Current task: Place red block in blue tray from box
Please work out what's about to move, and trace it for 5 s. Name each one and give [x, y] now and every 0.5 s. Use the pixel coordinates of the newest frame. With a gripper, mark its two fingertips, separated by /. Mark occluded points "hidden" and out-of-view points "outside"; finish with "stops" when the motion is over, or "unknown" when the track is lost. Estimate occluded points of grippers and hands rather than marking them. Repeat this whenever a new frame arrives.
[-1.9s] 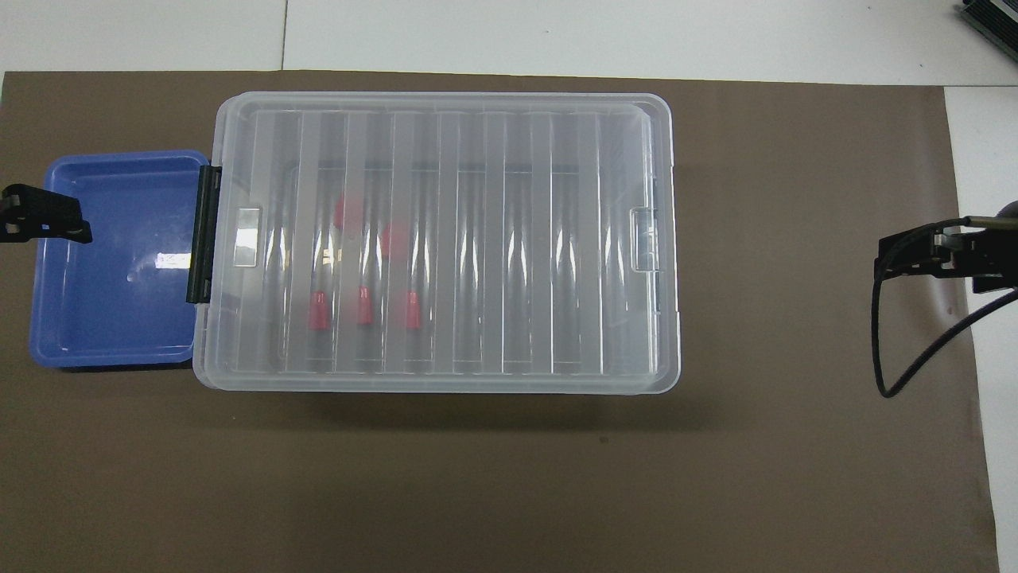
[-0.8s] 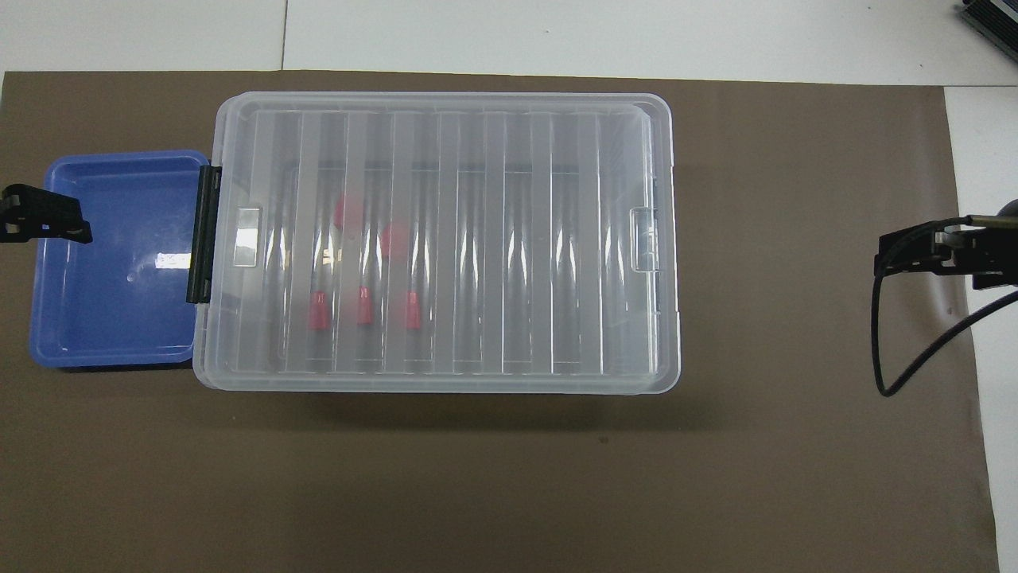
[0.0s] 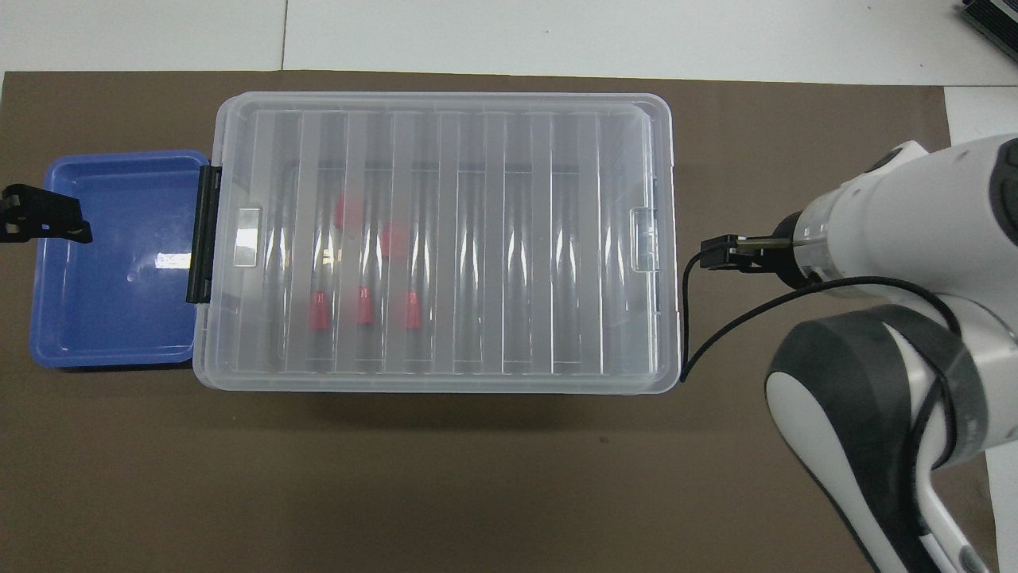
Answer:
clear plastic lid: [442, 242] [442, 242] [443, 242] [469, 240] [526, 242] [554, 244] [582, 245] [611, 245] [617, 245] stops
robot's left gripper: [88, 229]/[1, 251] [88, 229]/[1, 251] [88, 229]/[1, 251] [88, 229]/[1, 251] [88, 229]/[1, 251] [135, 191]/[52, 220] [186, 189]/[104, 219] [253, 185]/[175, 211] [329, 174]/[264, 191] [342, 179]/[282, 190] [359, 189]/[303, 199]
robot's right gripper: [757, 266]/[688, 264] [720, 265]/[656, 264] [728, 263]/[666, 265] [763, 253]/[702, 259] [801, 251]/[741, 263] [829, 252]/[772, 271] [854, 252]/[799, 275] [878, 251]/[824, 276] [886, 250]/[833, 277] [897, 251]/[839, 276] [905, 270]/[833, 279]

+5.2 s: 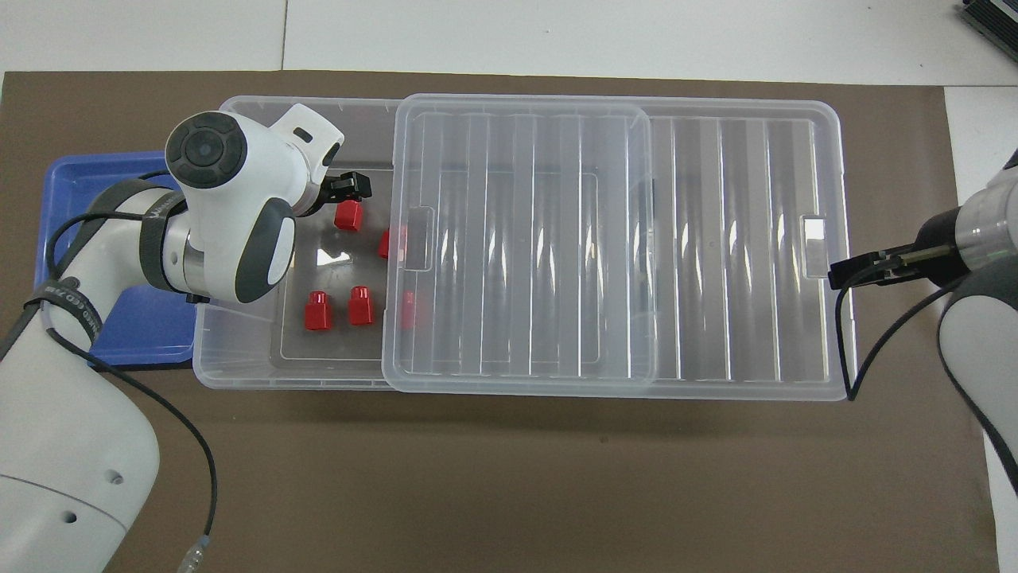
red block: [348, 212] [348, 212] [348, 212] [346, 213] [341, 205] [322, 195] [269, 193] [180, 189] [45, 186] [29, 199] [67, 217]
robot's left gripper: [365, 200]/[311, 209] [371, 210]/[318, 218] [370, 216]/[327, 222] [358, 216]/[339, 219] [355, 204]/[336, 208] [333, 201]/[311, 205] [290, 211]/[265, 216] [200, 199]/[172, 205] [42, 210]/[13, 212] [57, 215]/[30, 217] [89, 231]/[65, 232]
robot's right gripper: [912, 273]/[835, 275] [962, 274]/[874, 271] [961, 279]/[873, 274] [961, 280]/[872, 275] [961, 281]/[872, 275] [962, 281]/[873, 275] [954, 272]/[873, 266] [915, 253]/[906, 252] [895, 222]/[895, 222] [868, 217]/[868, 217] [839, 217]/[838, 217]

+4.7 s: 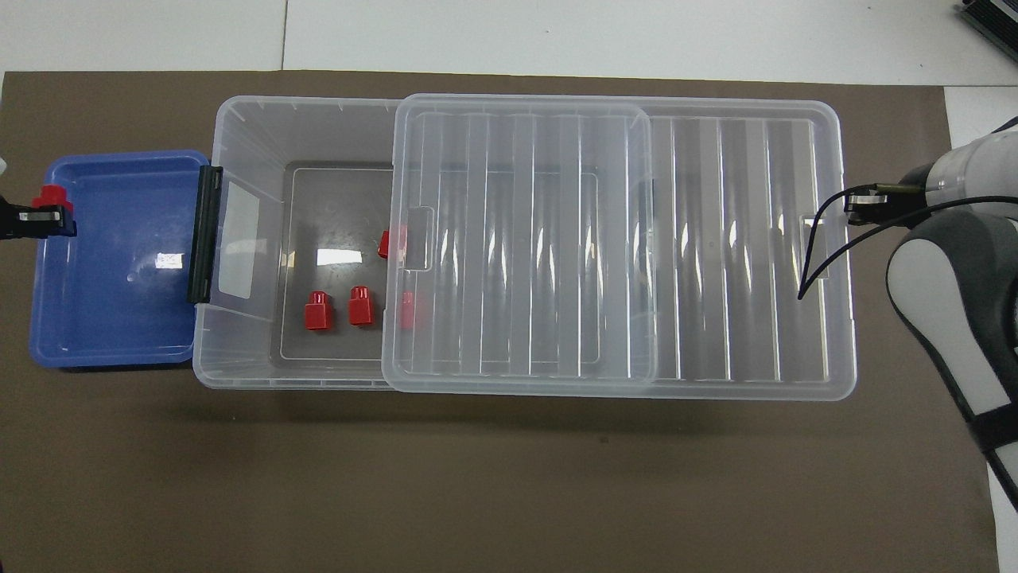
clear plastic lid: [619, 245] [592, 245] [538, 244] [496, 242] [466, 242] [455, 242] [446, 242] stops
red block: [53, 209] [80, 224] [94, 223] [118, 226] [144, 232] stops
robot's left gripper: [73, 222]/[48, 224] [102, 240]/[79, 241] [120, 236]/[98, 238] [140, 238]/[119, 239] [160, 245]/[140, 245] [166, 244]/[146, 244] [169, 243]/[141, 244] [167, 239]/[136, 239] [132, 232]/[98, 233] [62, 230]/[17, 232] [48, 249]/outside
robot's right gripper: [857, 216]/[856, 216] [825, 218]/[824, 218] [763, 224]/[762, 224] [723, 235]/[722, 235] [703, 241]/[702, 241] [691, 244]/[691, 245] [685, 248]/[684, 248] [712, 250]/[711, 250] [796, 264]/[794, 264] [926, 267]/[860, 263] [970, 278]/[880, 274]

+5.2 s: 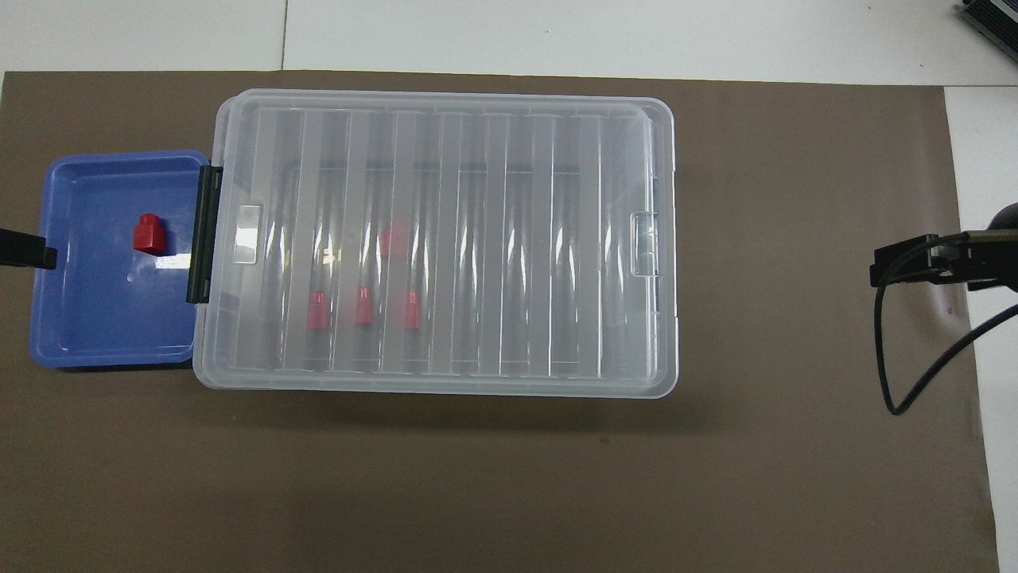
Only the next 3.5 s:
robot's left gripper: [63, 257]/outside [138, 267]/[50, 261] [139, 269]/[52, 264] [144, 267]/[58, 262] [149, 267]/[67, 264] [154, 262]/[74, 259] [161, 253]/[82, 250] [163, 241]/[83, 237]

